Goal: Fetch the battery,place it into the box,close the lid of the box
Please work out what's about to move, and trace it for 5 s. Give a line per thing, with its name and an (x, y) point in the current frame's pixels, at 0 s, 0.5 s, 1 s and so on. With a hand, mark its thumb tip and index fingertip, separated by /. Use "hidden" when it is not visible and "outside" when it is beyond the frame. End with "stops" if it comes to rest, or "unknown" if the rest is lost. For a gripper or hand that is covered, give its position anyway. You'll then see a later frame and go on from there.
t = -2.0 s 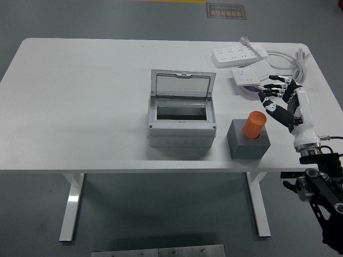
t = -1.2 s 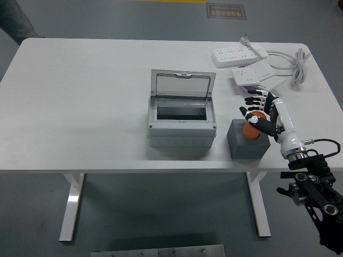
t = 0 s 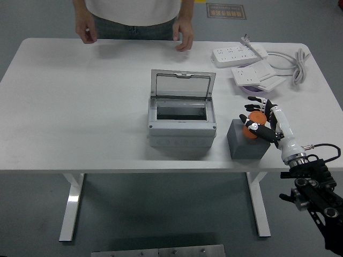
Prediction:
orange cylindrical battery: (255, 125) (255, 125) (257, 124) (255, 124) (252, 123) (252, 122) (252, 123) (249, 109) (234, 90) (206, 99) (192, 105)
black and white robot hand: (241, 115)/(248, 98) (243, 118)/(248, 104) (247, 116)/(248, 107) (244, 115)/(243, 110) (240, 112)/(238, 107) (240, 110)/(238, 105) (239, 110)/(237, 105) (235, 99)/(233, 93) (216, 88)/(211, 83) (190, 99)/(185, 96) (174, 105)/(170, 102)
human hand on the left: (95, 40)/(90, 43) (150, 63)/(144, 82) (161, 94)/(147, 112) stops
human hand on the right: (175, 39)/(177, 49) (204, 76)/(220, 100) (196, 94)/(214, 108) (197, 95)/(214, 108) stops

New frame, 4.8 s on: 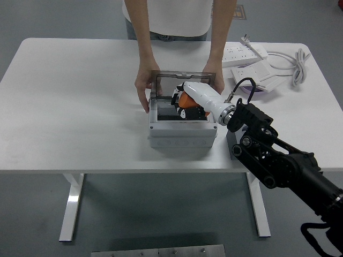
orange cylindrical battery: (193, 105) (189, 105) (188, 105) (187, 106) (191, 109) (197, 115) (199, 115) (185, 115) hidden hidden hidden
black and white robot hand: (176, 105)/(173, 103) (171, 104)/(167, 102) (170, 104)/(166, 102) (169, 105)/(165, 101) (166, 106)/(164, 99) (165, 106)/(166, 98) (169, 104)/(171, 95) (179, 99)/(181, 92) (189, 90)/(192, 83) (193, 64)/(196, 58) (194, 47)/(196, 42)
human hand on the right: (199, 94)/(215, 107) (199, 94)/(215, 107) (199, 94)/(215, 106) (198, 94)/(215, 106) (198, 94)/(215, 106) (199, 94)/(215, 106) (208, 94)/(216, 112) (214, 107)/(221, 119) (208, 98)/(217, 110) (201, 93)/(214, 105) (201, 94)/(214, 105)

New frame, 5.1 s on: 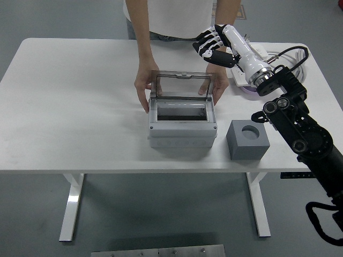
transparent hinged box lid: (182, 85) (182, 85) (182, 85) (182, 85) (182, 87) (182, 89) (182, 94) (182, 96) (182, 107) (182, 114) (182, 114)
black and white robot hand: (193, 44)/(196, 39) (194, 48)/(197, 46) (186, 57)/(190, 56) (180, 67)/(183, 64) (181, 70)/(183, 66) (181, 75)/(184, 70) (181, 83)/(185, 77) (180, 86)/(184, 79) (177, 93)/(180, 86) (180, 92)/(183, 86) (228, 74)/(218, 63)
human hand on the left: (161, 94)/(148, 112) (161, 94)/(148, 112) (161, 94)/(148, 112) (161, 94)/(148, 112) (161, 94)/(148, 112) (161, 94)/(148, 112) (160, 94)/(148, 112) (160, 94)/(148, 112) (160, 94)/(148, 112) (160, 94)/(148, 112) (95, 48)/(92, 60)
human hand on the right: (201, 94)/(214, 105) (201, 94)/(214, 105) (201, 94)/(214, 105) (201, 94)/(214, 105) (201, 94)/(214, 105) (201, 94)/(214, 105) (203, 93)/(214, 105) (204, 93)/(215, 105) (208, 89)/(219, 100) (208, 89)/(220, 99) outside

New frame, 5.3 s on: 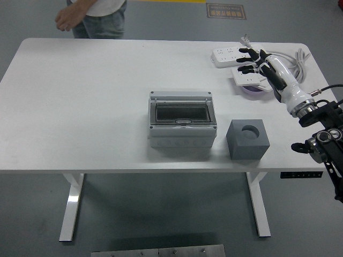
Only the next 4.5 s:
black and white robot hand: (257, 63)/(240, 50) (280, 67)/(268, 42) (279, 66)/(277, 46) (272, 62)/(277, 49) (273, 62)/(279, 47) (271, 64)/(278, 49) (266, 69)/(274, 52) (267, 68)/(276, 50) (274, 64)/(284, 45) (280, 62)/(290, 43)

